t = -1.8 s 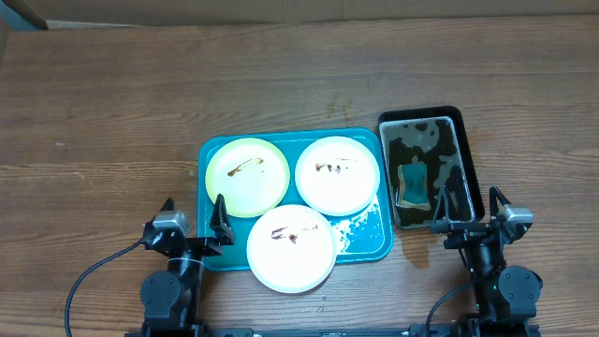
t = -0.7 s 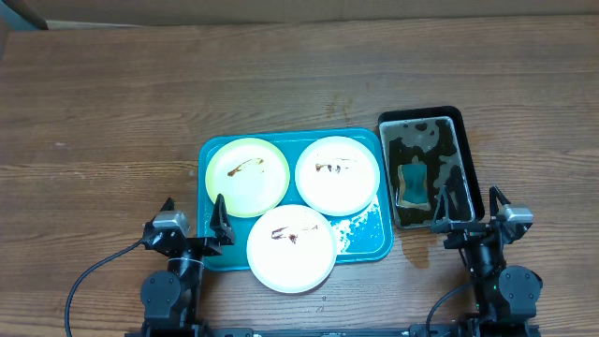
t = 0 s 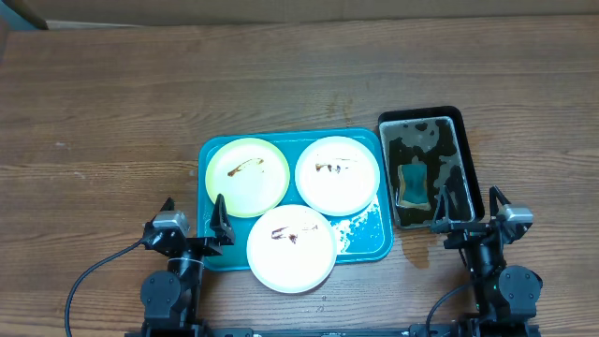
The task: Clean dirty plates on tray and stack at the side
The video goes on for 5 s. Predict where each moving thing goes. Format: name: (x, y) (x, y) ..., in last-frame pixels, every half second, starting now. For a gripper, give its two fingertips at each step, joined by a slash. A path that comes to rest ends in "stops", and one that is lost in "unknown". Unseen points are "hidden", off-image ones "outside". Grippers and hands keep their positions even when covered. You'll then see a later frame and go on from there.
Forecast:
robot's left gripper: (173, 201)/(219, 197) (176, 211)/(223, 207) (175, 225)/(223, 214) (203, 234)/(246, 217) (231, 250)/(267, 244) (242, 262)/(261, 259) (253, 255)/(254, 255) (252, 251)/(252, 251) (254, 246)/(254, 246) stops
robot's right gripper: (443, 190)/(491, 189) (440, 196)/(486, 198) (441, 197)/(486, 205) (433, 181)/(477, 194) (429, 183)/(474, 197) (429, 183)/(474, 197) (429, 183)/(474, 197) (432, 186)/(471, 196) (421, 172)/(451, 177) (406, 184)/(432, 187) (415, 191)/(418, 192)

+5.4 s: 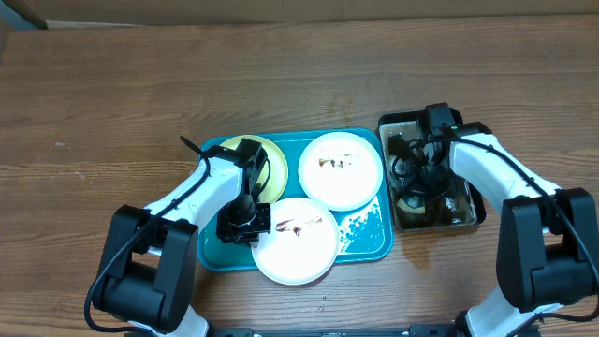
pinkish white plate: (295, 242) (295, 242) (296, 240) (297, 239) (297, 239) (297, 239) (298, 240) (301, 242) (299, 240) (294, 234) (274, 217)
green and yellow sponge: (413, 192) (417, 183) (402, 179) (363, 188) (310, 210) (279, 225) (289, 230) (311, 231) (328, 223) (375, 200) (428, 186)
robot's left gripper: (253, 246)/(254, 246) (253, 246)/(254, 246) (254, 245)/(254, 245) (255, 243)/(256, 243) (255, 243)/(256, 243) (255, 243)/(256, 243) (256, 243)/(256, 243) (258, 243)/(258, 243) (257, 242)/(258, 242) (252, 233)/(252, 233) (232, 216)/(232, 216)
robot's right gripper: (417, 195)/(418, 195) (424, 176)/(424, 176) (419, 177)/(419, 177) (334, 196)/(334, 196) (289, 221)/(289, 221) (282, 223)/(282, 223) (286, 228)/(286, 228) (327, 230)/(328, 230) (336, 226)/(336, 226) (374, 198)/(374, 198) (446, 182)/(446, 182)

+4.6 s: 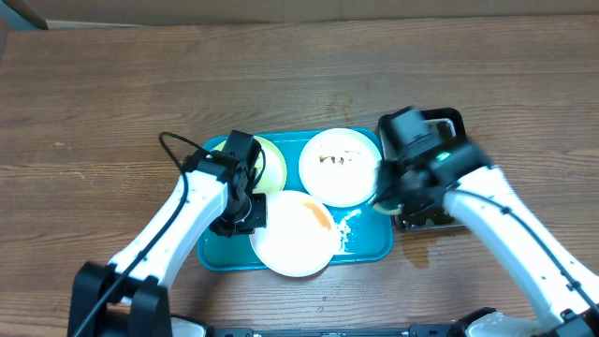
pinkish white plate: (293, 233) (270, 213) (263, 203) (271, 189) (280, 175) (279, 175) (250, 183) (206, 183) (158, 180) (152, 184) (150, 184)
green and yellow sponge: (387, 195) (438, 184) stops
robot's left gripper: (250, 229)/(250, 229) (228, 209)/(228, 209) (227, 196)/(227, 196) (246, 183)/(246, 183) (248, 177)/(248, 177) (247, 177)/(247, 177) (214, 176)/(214, 176) (133, 175)/(133, 175) (113, 201)/(114, 201) (128, 184)/(142, 165) (196, 189)/(224, 167)
robot's right gripper: (395, 192)/(395, 192) (447, 182)/(447, 182) (447, 184)/(447, 184) stops

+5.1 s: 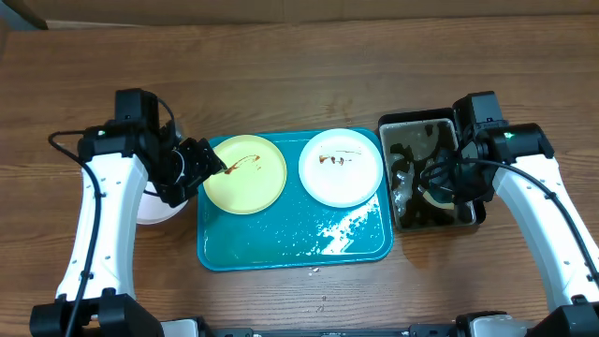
yellow-green plate: (245, 173) (245, 173) (245, 173) (244, 183) (260, 197) (259, 205) (258, 212) stops
green and yellow sponge: (438, 189) (438, 190) (438, 191) (438, 192) (436, 190) (427, 184) (419, 184) (410, 184) (407, 184) (414, 178) (409, 179)
robot's left gripper: (198, 191)/(224, 168) (225, 227)/(250, 201) (223, 225)/(244, 200) (229, 229)/(236, 220) (232, 228)/(232, 227) (225, 226)/(225, 226) (217, 233)/(218, 233) (217, 234)/(217, 234) (217, 234)/(217, 234) (218, 229)/(218, 229) (218, 227)/(218, 227)
robot's right gripper: (447, 187)/(448, 187) (448, 188)/(448, 188) (448, 189)/(448, 189) (448, 190)/(448, 190) (447, 183)/(447, 183) (437, 178)/(437, 178) (409, 181)/(410, 181) (415, 183)/(415, 183) (415, 185)/(415, 185) (423, 177)/(423, 177) (414, 178)/(414, 178)

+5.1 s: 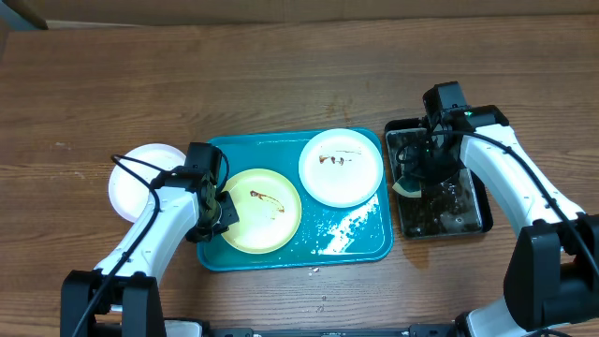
yellow-green plate: (259, 211) (264, 211) (267, 214) (273, 219) (277, 223) (282, 221) (288, 217) stops
white plate: (341, 168) (341, 168) (341, 168) (341, 168) (341, 168) (344, 162) (346, 153) (342, 151) stops
green and yellow sponge: (407, 180) (355, 180) (287, 191) (270, 203) (280, 214) (306, 218) (318, 214) (324, 210) (318, 200) (314, 198) (313, 207)
robot's left gripper: (219, 227)/(219, 227) (223, 226)/(223, 226) (230, 228)/(230, 228) (233, 230)/(233, 230) (233, 234)/(233, 234) (233, 232)/(233, 232) (230, 232)/(230, 232) (236, 233)/(252, 226) (240, 232)/(255, 226) (245, 235)/(254, 231) (251, 233)/(252, 233)
robot's right gripper: (414, 178)/(414, 178) (353, 180)/(353, 180) (274, 196)/(274, 196) (263, 207)/(264, 207) (286, 216)/(286, 216) (313, 223)/(313, 223) (316, 209)/(316, 209) (339, 203)/(339, 203) (323, 190)/(323, 190) (316, 197)/(316, 197) (312, 207)/(312, 207)

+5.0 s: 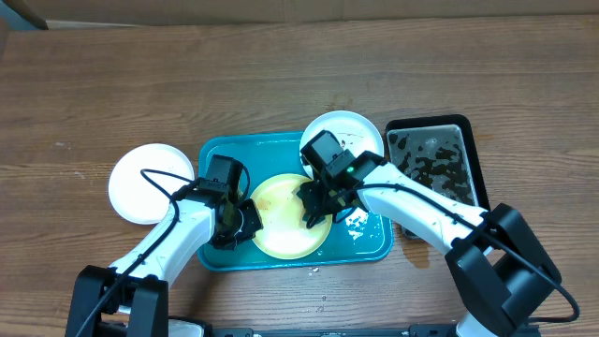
yellow-green plate: (290, 216) (289, 220) (288, 220) (278, 220) (264, 212) (249, 204) (235, 192) (229, 177) (235, 164) (240, 152) (222, 148)
green and yellow sponge: (313, 207) (315, 214) (325, 212) (342, 205) (374, 195) (406, 186) (424, 183) (420, 191) (416, 195) (411, 199) (410, 200)
robot's left gripper: (251, 233)/(252, 233) (250, 241)/(250, 241) (252, 240)/(252, 240) (240, 242)/(240, 242) (218, 225)/(218, 225) (213, 214)/(213, 214) (187, 192)/(187, 192) (197, 176)/(197, 176) (210, 163)/(210, 163) (209, 162)/(209, 162) (196, 165)/(196, 165)
robot's right gripper: (312, 207)/(312, 207) (320, 214)/(320, 214) (333, 218)/(333, 218) (344, 200)/(344, 200) (413, 183)/(413, 183) (431, 183)/(431, 183) (430, 172)/(430, 172) (425, 196)/(425, 196) (416, 199)/(416, 199) stops

